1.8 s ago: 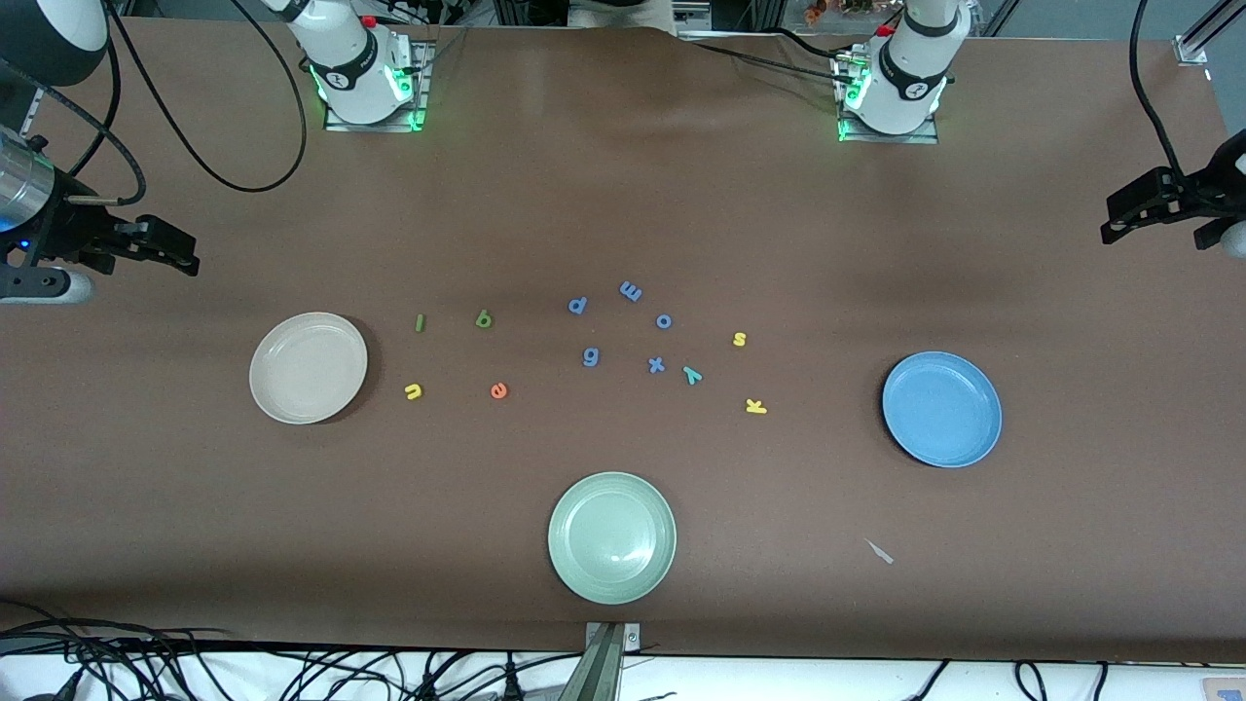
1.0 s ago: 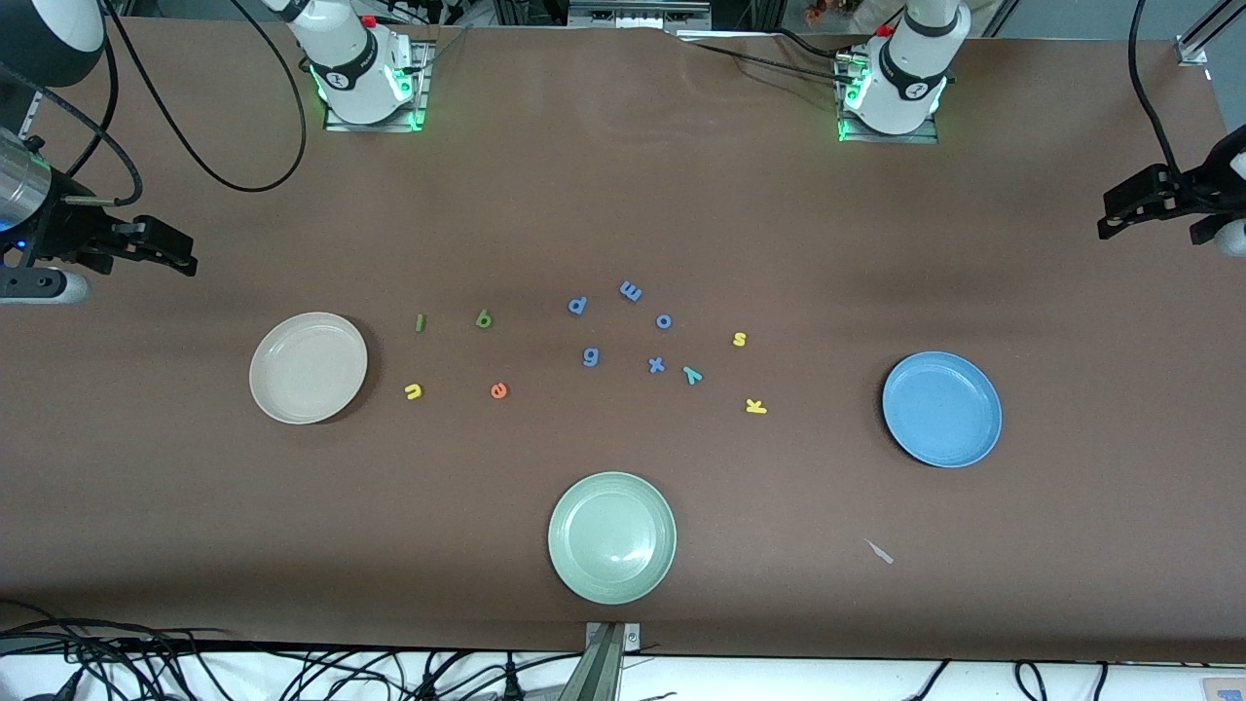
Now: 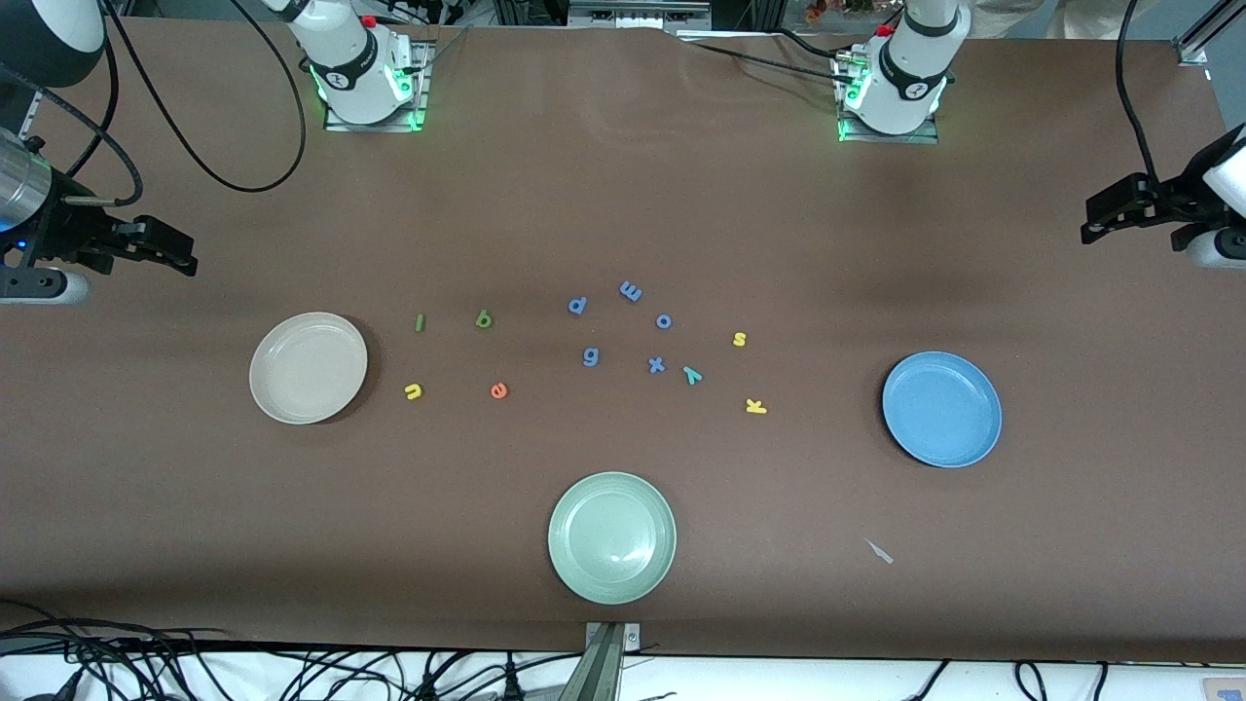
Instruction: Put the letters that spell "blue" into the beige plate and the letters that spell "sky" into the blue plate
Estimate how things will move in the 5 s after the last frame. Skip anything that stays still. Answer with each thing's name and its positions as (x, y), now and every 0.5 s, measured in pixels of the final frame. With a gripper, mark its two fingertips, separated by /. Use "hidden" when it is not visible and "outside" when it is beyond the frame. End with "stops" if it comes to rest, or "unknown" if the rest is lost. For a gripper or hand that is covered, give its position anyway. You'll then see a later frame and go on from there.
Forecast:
robot's left gripper: (1085, 235)/(1169, 241) (1063, 233)/(1146, 243) (1057, 239)/(1139, 249) (1080, 235)/(1164, 242) (1085, 229)/(1168, 232) (1078, 238)/(1159, 242) (1040, 249)/(1119, 259) (1042, 259)/(1123, 269) (1051, 259)/(1132, 268) (1063, 254)/(1136, 260) (1062, 255)/(1135, 261)
robot's right gripper: (115, 268)/(191, 269) (115, 268)/(191, 269) (115, 268)/(191, 269) (115, 268)/(191, 269) (115, 268)/(191, 269) (115, 268)/(191, 269) (115, 268)/(191, 269) (115, 268)/(191, 269) (115, 268)/(191, 269) (116, 268)/(192, 269) (161, 273)/(236, 268)

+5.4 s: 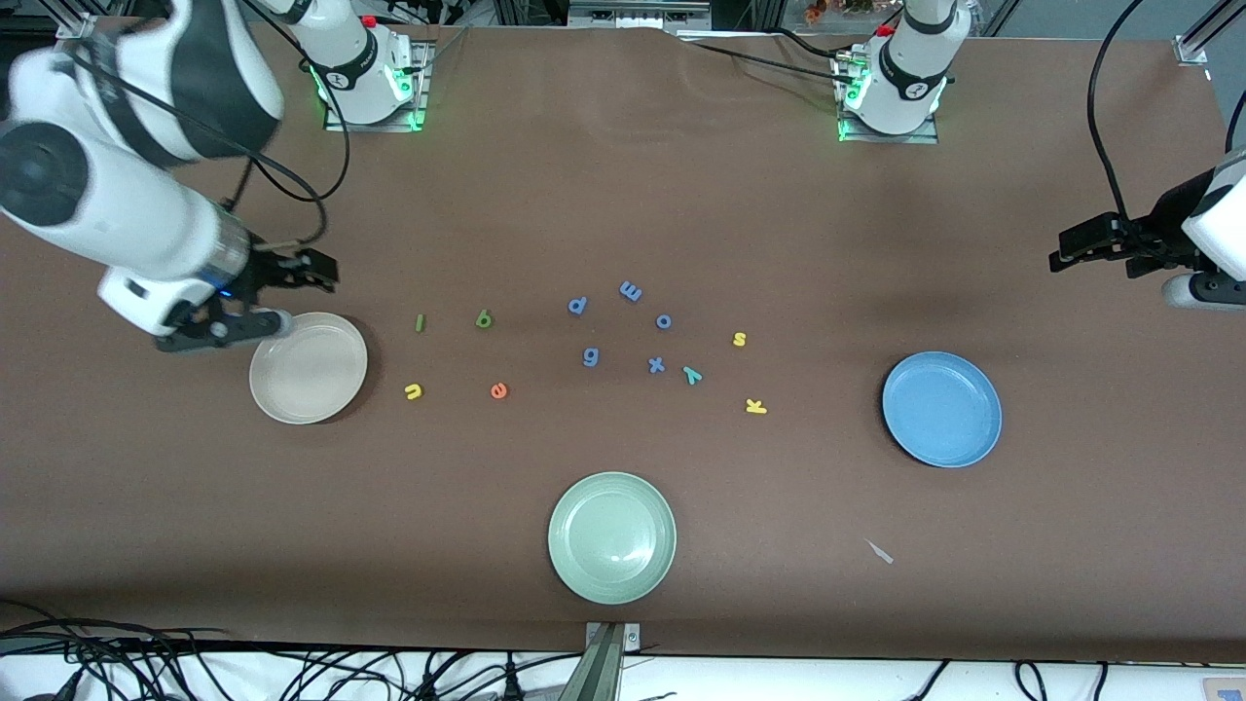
robot's left gripper: (1054, 263)/(1125, 269) (1050, 285)/(1122, 290) (1025, 319)/(1095, 326) (897, 380)/(961, 392) (791, 387)/(847, 396) (742, 358)/(793, 364) (727, 340)/(776, 346) (716, 332)/(760, 339) (727, 335)/(739, 337) (869, 389)/(882, 390) (925, 378)/(944, 379)
robot's right gripper: (257, 297)/(326, 287) (348, 332)/(406, 331) (387, 326)/(438, 329) (410, 331)/(458, 335) (402, 328)/(447, 333) (416, 330)/(425, 331) (397, 334)/(402, 335) (331, 358)/(336, 358) (315, 372)/(341, 372) (380, 357)/(431, 365) (442, 322)/(488, 335)

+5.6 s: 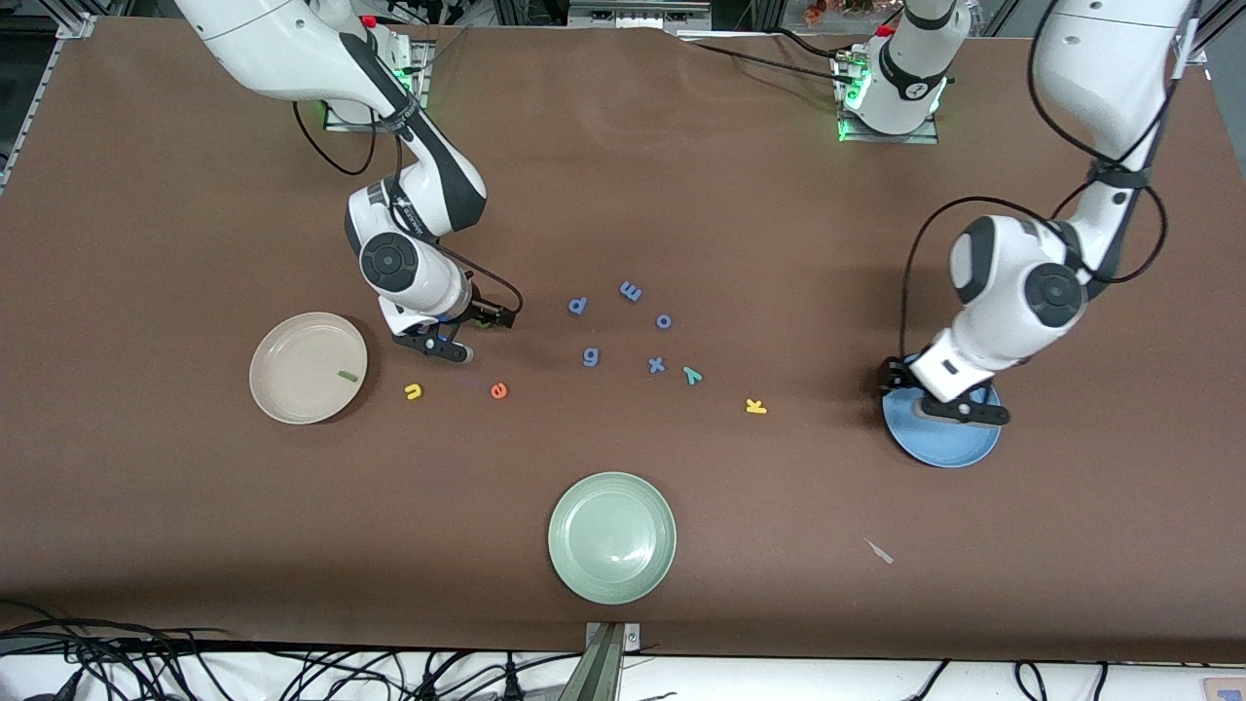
yellow letter k: (755, 407) hidden hidden hidden (755, 407) (755, 407) (780, 410) (896, 422) (919, 414) stops
robot's left gripper: (881, 391)/(920, 397) (769, 418)/(808, 425) (736, 429)/(776, 434) (743, 415)/(785, 420) (746, 408)/(784, 413) (742, 405)/(769, 409) (757, 411)/(777, 414) (894, 428)/(916, 434) (908, 407)/(936, 414) (837, 400)/(871, 410) (735, 383)/(769, 388)
robot's right gripper: (458, 307)/(502, 321) (474, 312)/(495, 319) (480, 319)/(492, 323) (427, 338)/(441, 340) (321, 360)/(336, 360) (301, 370)/(341, 368) (354, 381)/(407, 372) (372, 392)/(423, 382) (384, 393)/(433, 382) (402, 390)/(436, 382) (410, 389)/(425, 386)

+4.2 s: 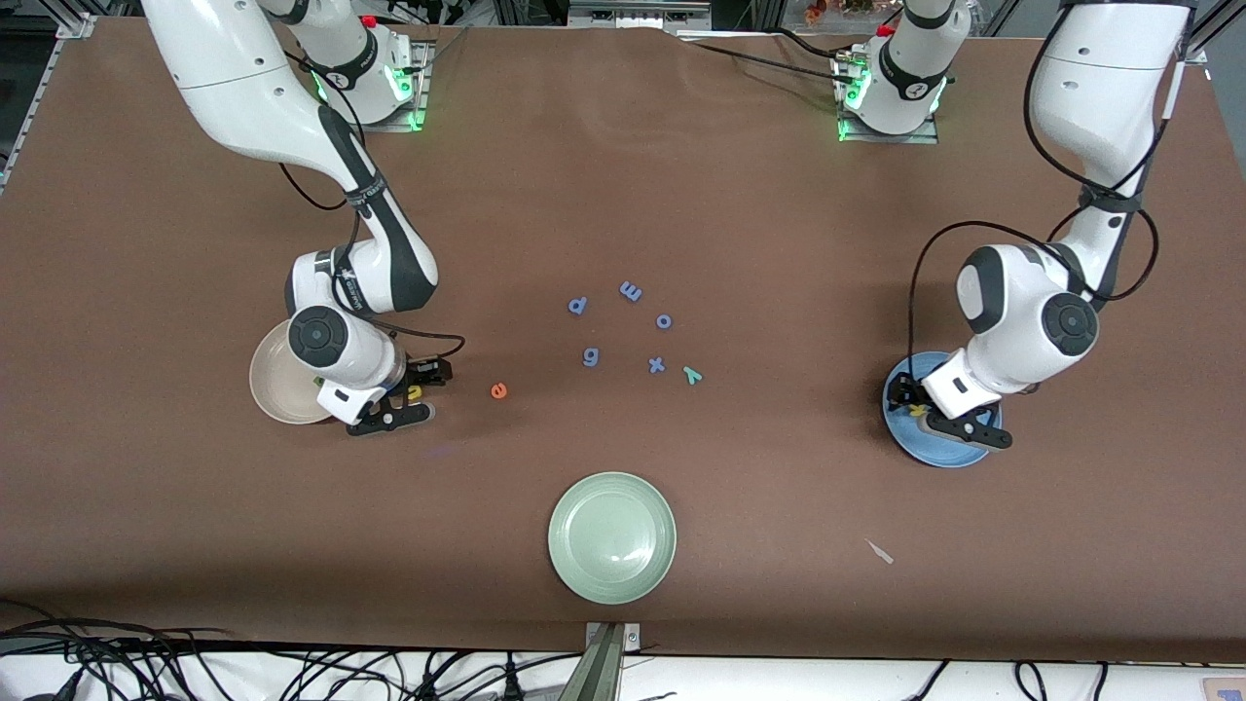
yellow letter u: (413, 391) (417, 391) (410, 395) (340, 397) (323, 393) hidden (323, 393) (323, 393) (323, 393) (323, 393) hidden
teal letter y: (691, 374) (691, 374) (691, 374) hidden (691, 374) hidden hidden hidden hidden (944, 409) (944, 409)
robot's left gripper: (889, 406)/(925, 416) (798, 391)/(832, 398) (708, 383)/(742, 386) (691, 381)/(724, 381) (679, 375)/(713, 375) (683, 375)/(705, 375) (686, 377)/(701, 378) (794, 425)/(811, 426) (930, 422)/(946, 426) (943, 403)/(966, 409) (938, 382)/(988, 395)
robot's right gripper: (393, 391)/(440, 381) (409, 390)/(428, 385) (407, 392)/(421, 389) (335, 393)/(350, 389) (291, 394)/(326, 384) (350, 392)/(402, 382) (433, 382)/(485, 381) (465, 388)/(515, 391) (474, 391)/(522, 395) (488, 393)/(510, 395) (490, 393)/(504, 394)

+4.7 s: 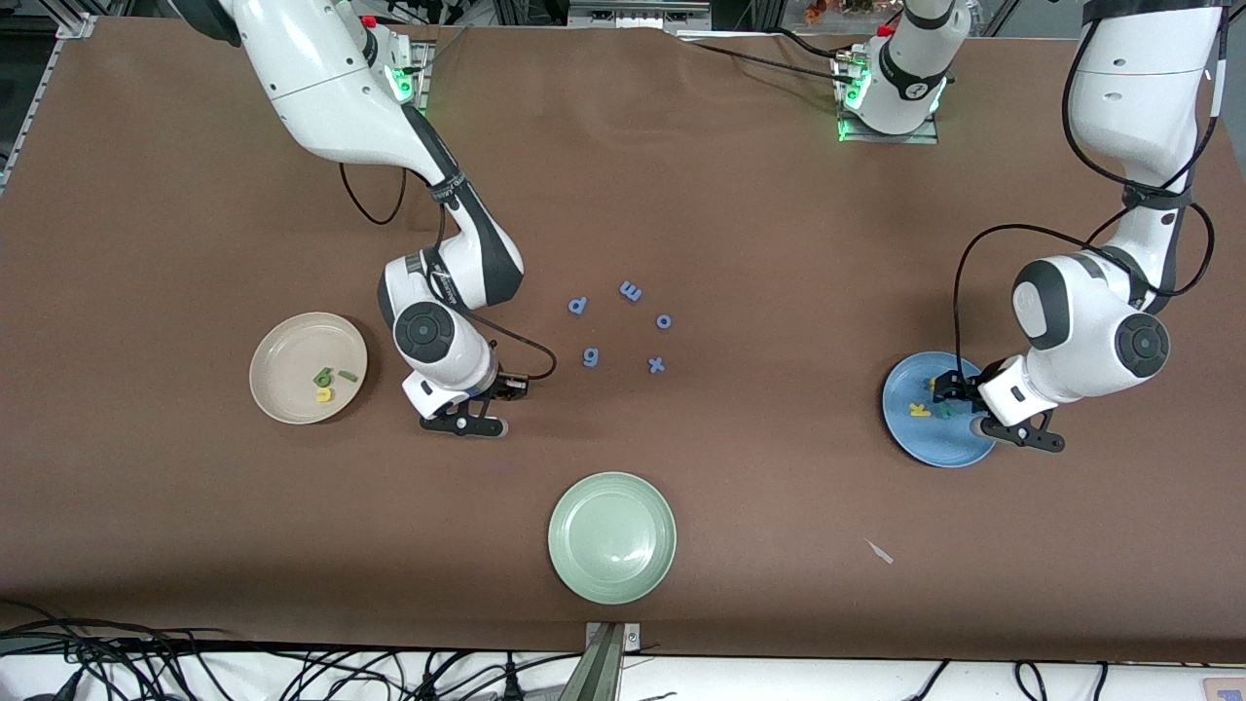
orange letter e: (498, 391) hidden hidden (339, 378) hidden hidden hidden (339, 378) stops
robot's left gripper: (937, 397)/(972, 407) (969, 363)/(1024, 378) (1003, 255)/(1071, 270) (1038, 228)/(1110, 233) (1044, 227)/(1120, 231) (1057, 246)/(1135, 249) (1061, 262)/(1139, 264) stops
robot's right gripper: (492, 394)/(507, 395) (473, 391)/(488, 391) (357, 373)/(373, 371) (310, 368)/(337, 365) (305, 377)/(361, 369) (333, 352)/(394, 348) (364, 318)/(430, 314) (281, 287)/(351, 285) (192, 264)/(266, 267) (128, 265)/(198, 275) (133, 267)/(201, 278)

